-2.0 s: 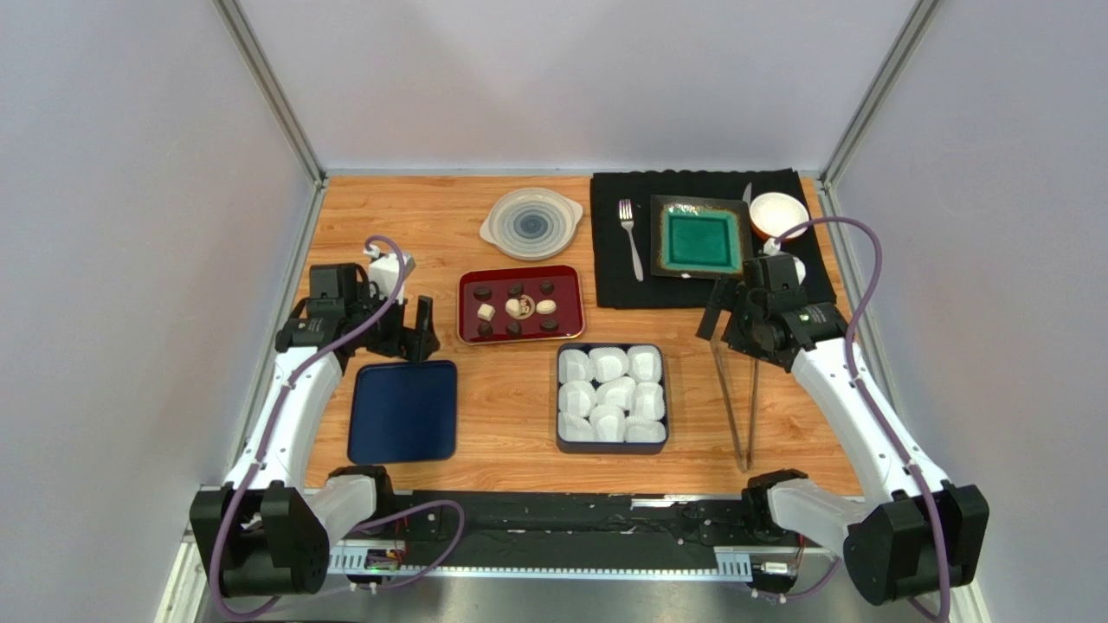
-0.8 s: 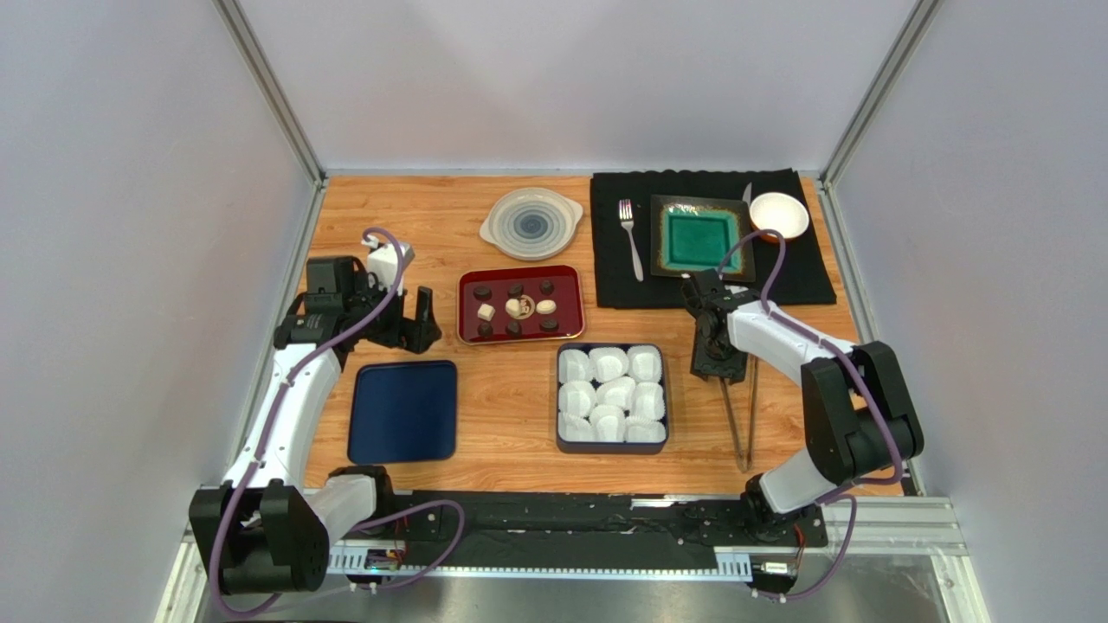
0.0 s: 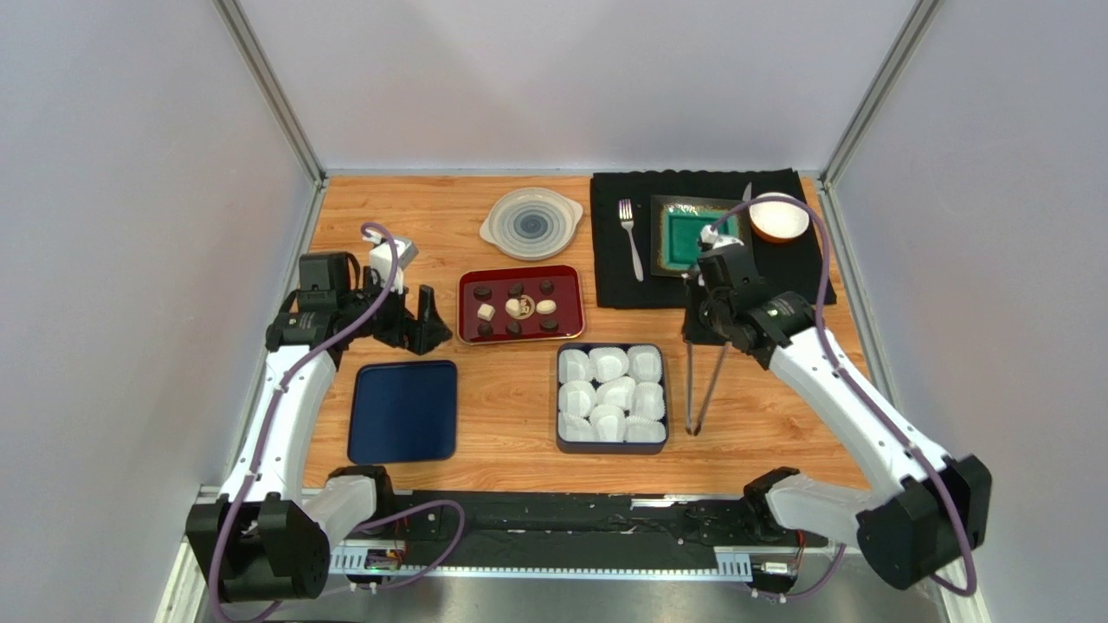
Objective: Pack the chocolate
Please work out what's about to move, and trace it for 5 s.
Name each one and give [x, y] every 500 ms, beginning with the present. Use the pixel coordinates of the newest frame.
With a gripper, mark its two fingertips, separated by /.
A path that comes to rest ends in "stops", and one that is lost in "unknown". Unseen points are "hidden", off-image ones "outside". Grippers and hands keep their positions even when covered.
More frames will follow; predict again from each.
metal tongs: [706, 355] [602, 386] [549, 387] [537, 390] [529, 385] [525, 343] [510, 292] [506, 296] [502, 307] [495, 306] [492, 298]
robot's left gripper: [415, 317]/[451, 332] [463, 318]/[471, 359] [471, 329]/[472, 368] [474, 338]/[474, 366] [479, 357]/[479, 357] [480, 318]/[480, 318] [460, 258]/[460, 258] [459, 264]/[459, 264] [450, 272]/[450, 272] [445, 275]/[445, 275] [442, 266]/[442, 266]
robot's right gripper: [686, 332]/[686, 332] [577, 376]/[577, 376] [522, 391]/[522, 391] [512, 401]/[512, 401] [508, 399]/[508, 398] [551, 335]/[567, 318] [578, 368]/[609, 349] [543, 366]/[566, 355] [540, 346]/[550, 340] [545, 346]/[559, 337] [548, 363]/[569, 358]

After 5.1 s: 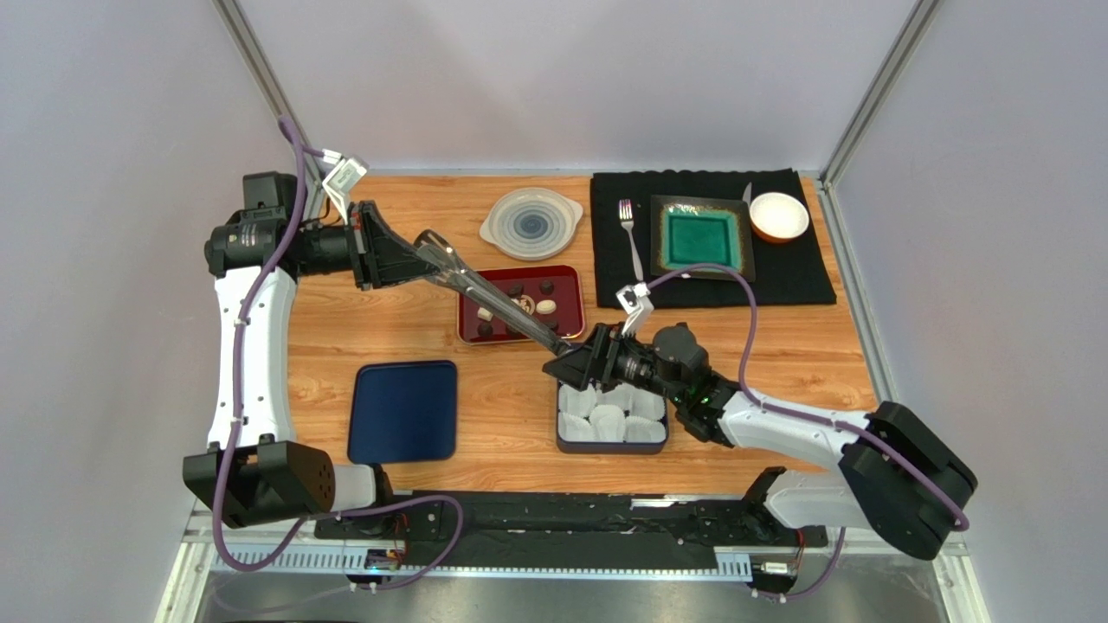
metal tongs: [492, 296] [488, 303] [494, 314] [499, 324] [503, 327] [517, 320] [559, 337] [554, 349] [504, 344] [488, 319] [500, 322]
robot's left gripper: [442, 266]/[442, 266] [446, 286]/[446, 286] [449, 310]/[449, 310] [455, 325]/[455, 325] [456, 337]/[456, 337] [462, 351]/[462, 355] [460, 336]/[460, 347] [493, 364]/[487, 396] [497, 369]/[490, 403] [495, 385]/[489, 412] [491, 397]/[491, 397]
robot's right gripper: [543, 367]/[562, 363] [535, 357]/[550, 354] [544, 365]/[559, 360] [558, 355]/[568, 351] [564, 350]/[571, 347] [573, 295]/[578, 291] [594, 265]/[598, 261] [538, 281]/[542, 278] [496, 268]/[499, 264] [497, 240]/[501, 238] [525, 254]/[528, 251]

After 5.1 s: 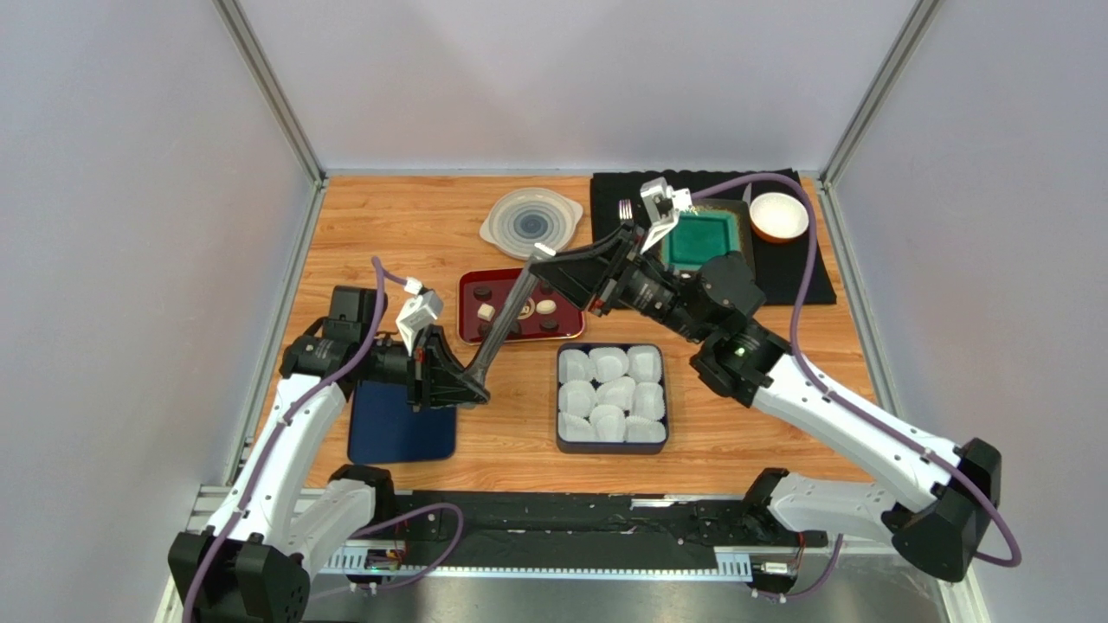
metal tongs: [502, 322] [516, 375] [519, 382] [519, 371] [519, 366] [519, 363] [523, 357] [533, 323] [512, 277] [483, 242] [487, 247]
robot's left gripper: [489, 397]/[489, 397] [489, 430]/[489, 430] [483, 432]/[483, 432] [484, 426]/[484, 426] [485, 426]/[485, 426] [485, 426]/[485, 426] [485, 398]/[484, 422] [424, 303]/[456, 319] [374, 324]/[412, 325] [366, 339]/[403, 338] [363, 331]/[402, 332]
robot's right gripper: [532, 263]/[536, 259] [547, 337]/[555, 308] [551, 386]/[554, 362] [542, 366]/[546, 352] [528, 359]/[530, 348] [523, 354]/[525, 347] [531, 352]/[533, 345] [546, 305]/[552, 298] [505, 254]/[512, 249] [486, 230]/[494, 226] [486, 233]/[496, 228]

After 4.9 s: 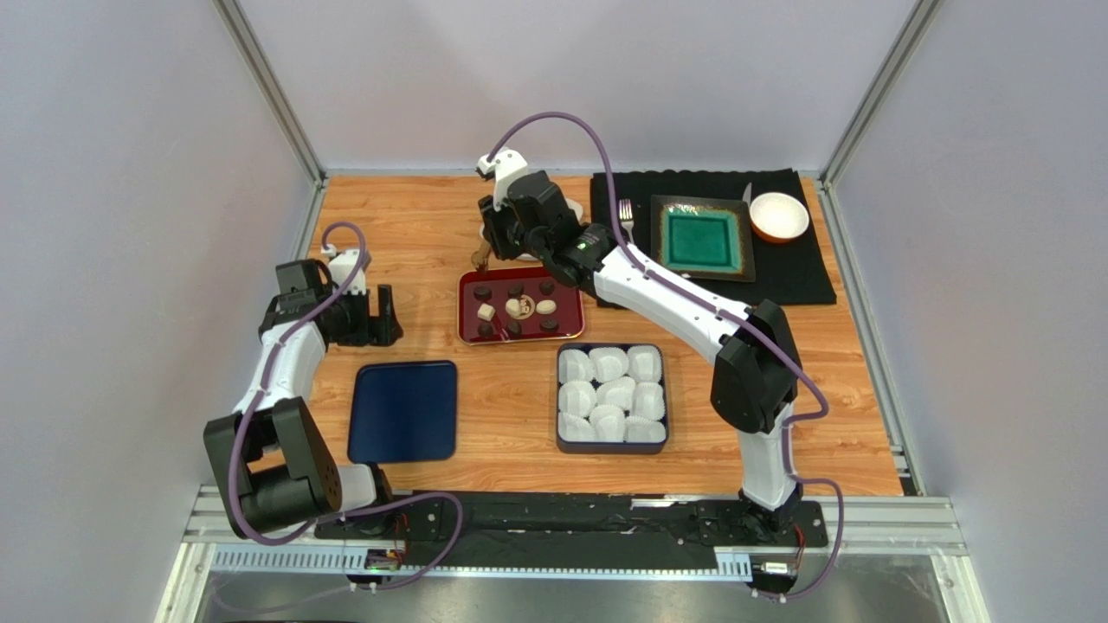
metal tongs: [485, 244] [495, 261] [490, 253] [476, 239] [473, 242] [475, 239] [478, 238] [479, 241] [488, 239] [536, 222] [594, 288]
dark chocolate piece: [483, 291] [483, 291] [483, 291] [483, 291] [483, 291] [483, 291] [483, 291] [483, 291] [491, 286] [531, 270] [585, 337]
robot's right gripper: [487, 233]/[496, 228] [485, 237]/[499, 230] [482, 230]/[491, 225] [468, 223]/[479, 217] [463, 223]/[477, 216] [467, 219]/[481, 212] [471, 222]/[485, 216] [472, 224]/[481, 220] [478, 218]/[486, 214] [536, 206]/[546, 201] [592, 270]/[602, 265]

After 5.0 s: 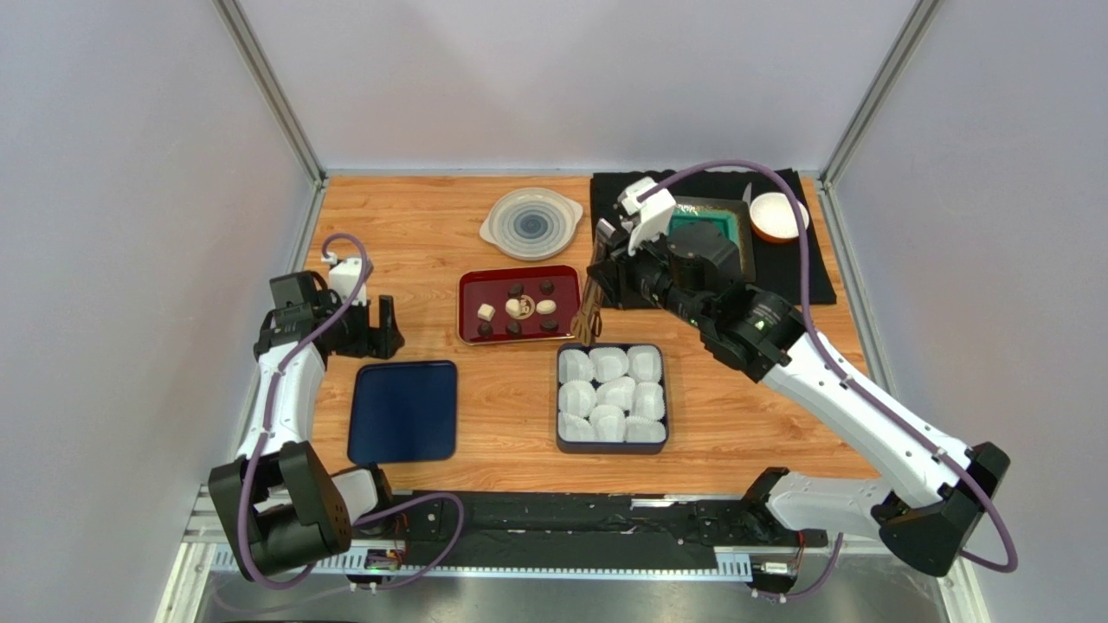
metal tongs: [594, 287] [590, 310] [580, 318] [580, 316] [580, 312] [580, 310] [580, 309] [579, 307] [578, 301] [564, 280] [523, 261]
dark chocolate piece: [585, 336] [583, 361] [576, 370] [577, 368] [579, 364] [578, 360] [578, 360] [576, 359] [573, 360] hidden hidden
robot's right gripper: [591, 267]/[600, 262] [587, 292]/[596, 286] [576, 297]/[584, 292] [576, 295]/[585, 290] [576, 294]/[585, 289] [575, 290]/[584, 285] [574, 291]/[585, 284] [573, 288]/[585, 281] [574, 287]/[587, 280] [559, 259]/[571, 251] [516, 236]/[528, 229]

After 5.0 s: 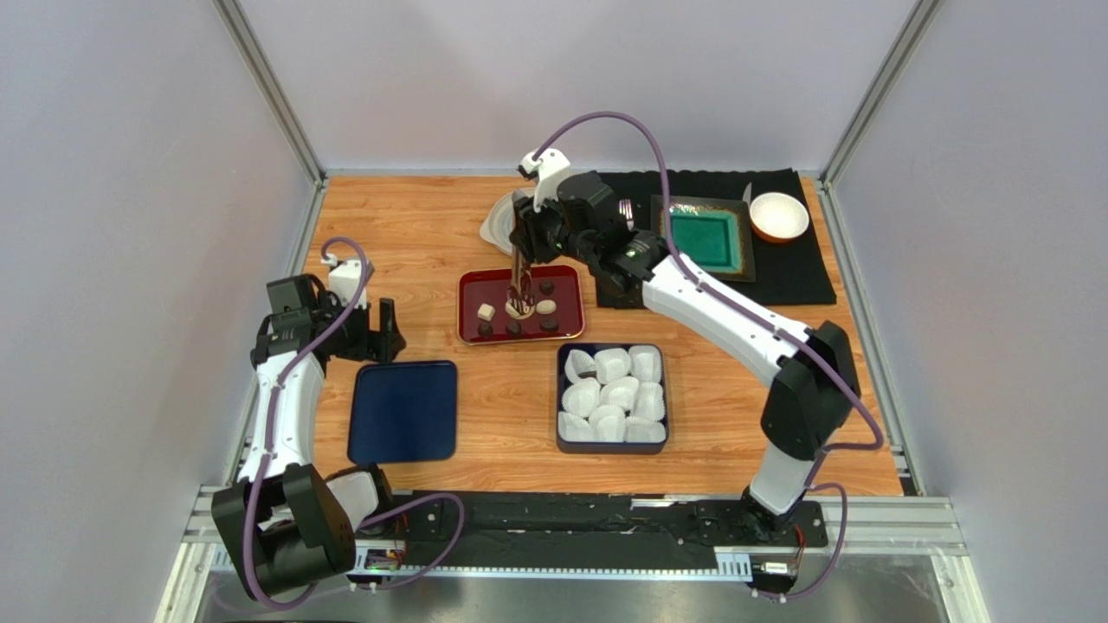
metal tongs: [519, 260] [511, 227] [512, 228] [514, 241] [516, 238] [535, 230] [593, 264] [615, 300] [618, 313] stops
dark chocolate piece: [516, 289] [516, 289] [516, 289] [516, 289] [517, 287] [533, 280] [585, 314] [607, 349] [611, 363] stops
robot's right gripper: [514, 235]/[527, 228] [504, 209]/[517, 203] [507, 209]/[519, 203] [509, 222]/[521, 217] [511, 222]/[518, 219] [525, 204]/[533, 200] [599, 257]/[608, 253] [614, 286]/[622, 281] [615, 294]/[624, 290] stops

